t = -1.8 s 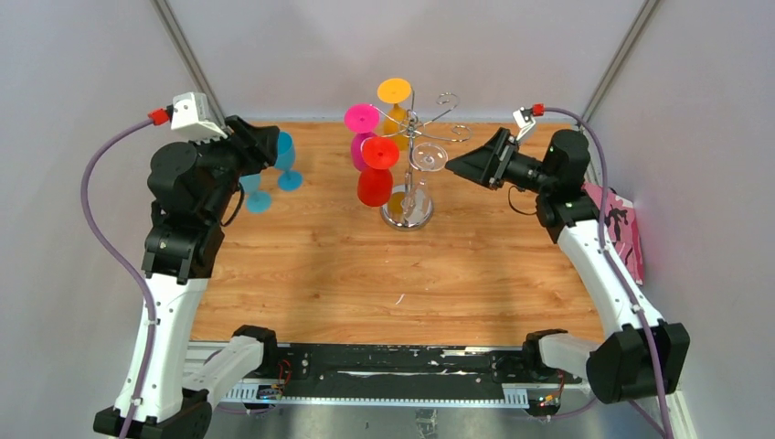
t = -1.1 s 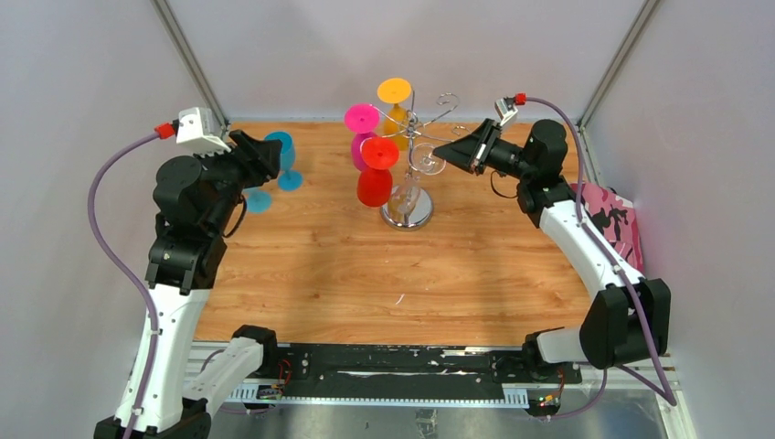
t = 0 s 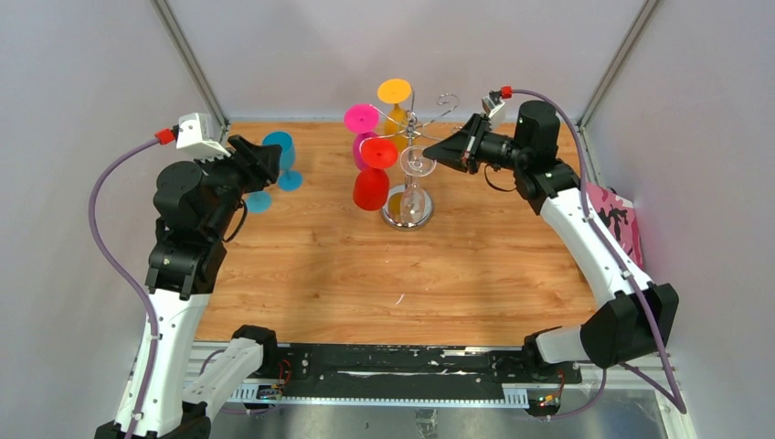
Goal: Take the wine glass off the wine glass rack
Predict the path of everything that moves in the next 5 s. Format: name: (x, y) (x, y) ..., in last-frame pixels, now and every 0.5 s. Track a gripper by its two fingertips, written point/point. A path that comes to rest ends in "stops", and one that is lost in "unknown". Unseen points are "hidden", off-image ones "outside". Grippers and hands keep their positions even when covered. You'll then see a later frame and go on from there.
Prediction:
clear wine glass: (414, 189) (413, 178) (428, 177) (432, 179) (428, 178) (431, 176) (453, 177) (492, 151) (434, 102) (426, 101) (420, 113)
robot's left gripper: (258, 149)/(278, 144) (260, 152)/(279, 148) (261, 154)/(280, 150) (263, 156)/(281, 151) (264, 156)/(282, 151) (265, 157)/(282, 152) (265, 157)/(282, 153) (305, 149)/(324, 149) (373, 119)/(372, 139) stops
robot's right gripper: (424, 153)/(424, 153) (423, 141)/(423, 141) (448, 139)/(448, 139) (437, 143)/(437, 143) (432, 147)/(432, 147) (432, 130)/(432, 130) (452, 139)/(452, 139) (516, 136)/(516, 136) (470, 73)/(470, 73) (476, 76)/(476, 76) (465, 94)/(465, 94)

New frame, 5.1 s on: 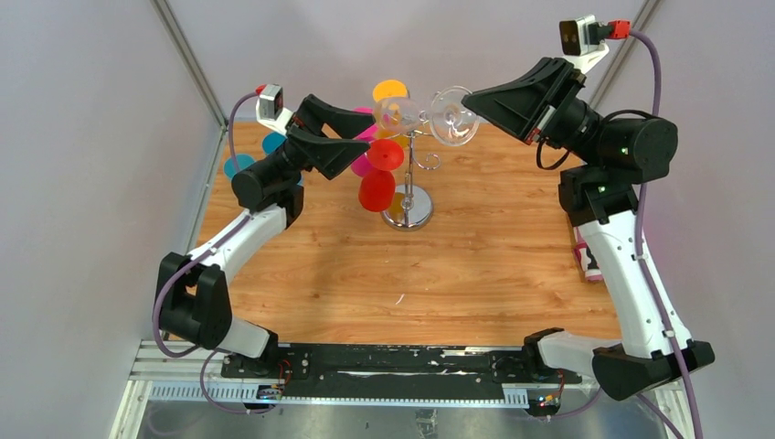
clear wine glass: (419, 115) (399, 130) (379, 145) (330, 129) (209, 131) (293, 196) (287, 180) (281, 190) stops
robot's left gripper: (376, 117)/(368, 141) (352, 131)/(343, 165) (337, 161)/(336, 165) (289, 133)/(291, 136) (223, 153)/(229, 151) (301, 198)/(306, 198) (287, 170)/(292, 169) (284, 178)/(288, 177) (283, 179)/(290, 178) (267, 139)/(284, 136) (292, 134)/(311, 130)
robot's right gripper: (463, 96)/(463, 96) (466, 101)/(466, 101) (451, 111)/(451, 111) (446, 130)/(428, 126) (470, 141)/(482, 129) (460, 136)/(479, 135) (459, 139)/(475, 141) (457, 135)/(470, 140) (455, 137)/(466, 143) stops

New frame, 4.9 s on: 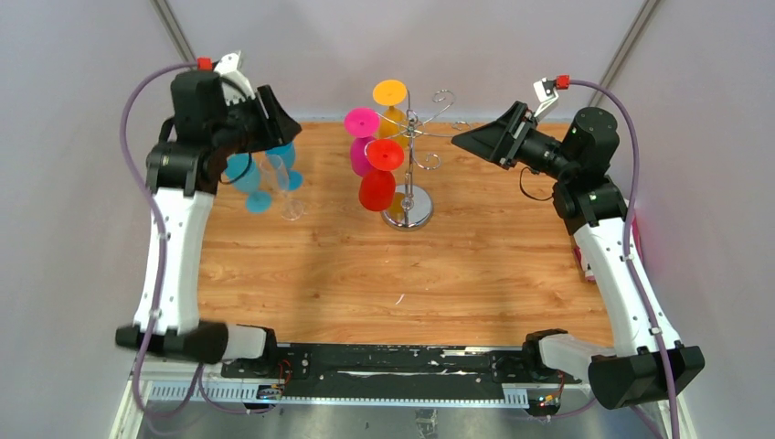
pink wine glass: (363, 143) (364, 143) (364, 143) (367, 142) (359, 137) (363, 138) (363, 132) (361, 124) (356, 121) (346, 128) (337, 135)
robot's left gripper: (281, 131)/(301, 126) (325, 127)/(341, 122) (338, 133)/(353, 125) (348, 125)/(351, 122) (351, 119)/(352, 119) (355, 120)/(355, 119) (356, 117)/(357, 116) (346, 108)/(347, 107) (351, 97)/(351, 96) (367, 106)/(367, 105) (336, 120)/(336, 119)

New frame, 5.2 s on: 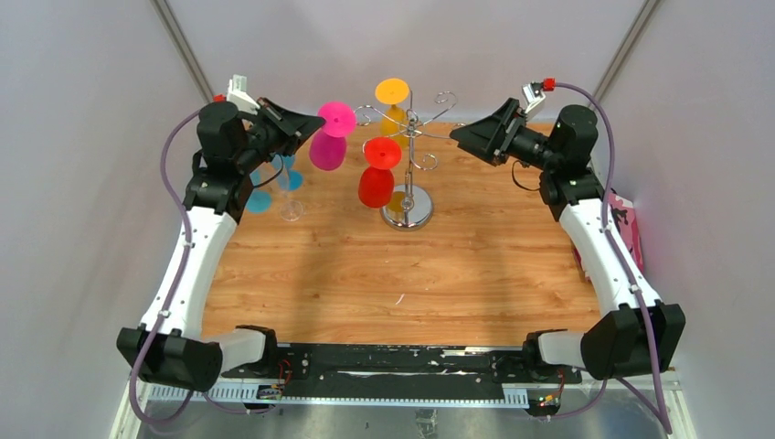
pink wine glass: (332, 138) (366, 90) (423, 93) (424, 99) (431, 105) (454, 103) (526, 74) (540, 121) (538, 154) (533, 165) (533, 165)
robot's left gripper: (322, 120)/(322, 119) (336, 94)/(336, 95) (381, 92)/(381, 92) (376, 104)/(375, 105) (374, 100)/(373, 101) (366, 93)/(354, 100) (351, 41)/(351, 41) (310, 74)/(311, 73) (320, 92)/(321, 91) (333, 96)/(347, 94) (350, 79)/(371, 74)
robot's right gripper: (452, 133)/(458, 143) (471, 129)/(479, 128) (491, 97)/(483, 89) (475, 90)/(461, 84) (447, 98)/(446, 98) (462, 112)/(462, 112) (529, 61)/(529, 61) (520, 130)/(520, 130) (524, 154)/(524, 154) (516, 164)/(524, 165) (512, 149)/(536, 152)

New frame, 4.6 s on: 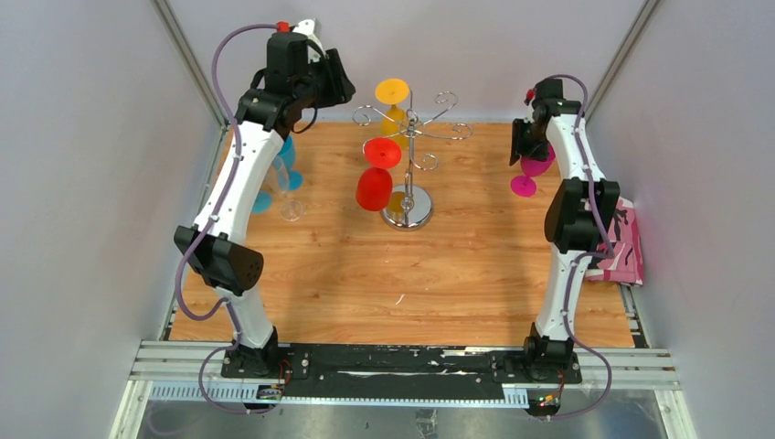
yellow wine glass: (394, 115) (394, 115) (394, 115) (408, 106) (418, 102) (402, 111) (395, 114) (393, 111) (397, 107) (406, 103) (412, 100)
robot's left gripper: (334, 92)/(353, 88) (355, 81)/(376, 76) (370, 86)/(388, 80) (373, 91)/(385, 86) (368, 94)/(383, 89) (373, 94)/(386, 87) (382, 88)/(387, 84) (386, 85)/(387, 84) (386, 85)/(386, 84) (389, 79)/(389, 79) (389, 76)/(389, 75)
robot's right gripper: (512, 164)/(526, 166) (515, 141)/(540, 145) (523, 126)/(551, 130) (525, 122)/(553, 126) (523, 119)/(550, 123) (519, 116)/(544, 119) (518, 115)/(543, 118) stops

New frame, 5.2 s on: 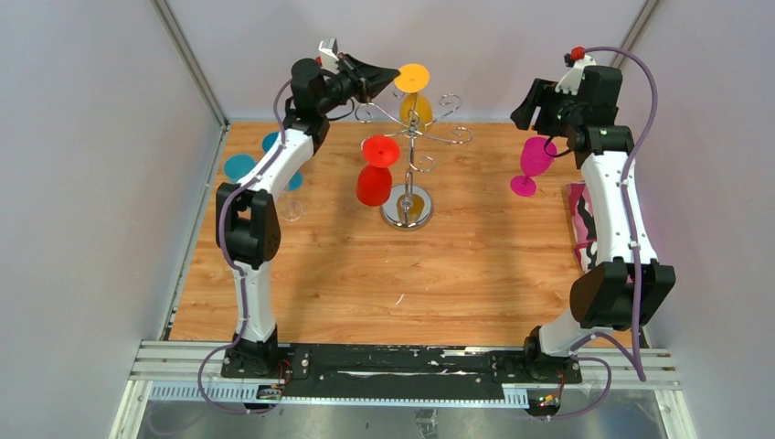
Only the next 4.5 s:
yellow wine glass: (414, 99) (404, 107) (390, 114) (373, 114) (379, 115) (377, 118) (354, 114) (355, 62) (399, 68) (406, 84)
red wine glass: (377, 171) (378, 182) (384, 183) (400, 191) (393, 187) stops
robot's left gripper: (399, 73)/(399, 72) (390, 85)/(390, 84) (374, 88)/(374, 88) (355, 88)/(355, 87) (362, 85)/(362, 84) (365, 97)/(366, 96) (337, 90)/(337, 90) (325, 31)/(325, 31) (345, 59)/(344, 60) (356, 72)/(355, 73)
robot's right gripper: (513, 115)/(537, 119) (511, 115)/(534, 118) (508, 115)/(531, 118) (506, 113)/(529, 117) (504, 114)/(527, 119) (503, 114)/(525, 119) (501, 115)/(523, 119) (497, 116)/(519, 120) (490, 99)/(497, 92) (479, 103)/(466, 90)

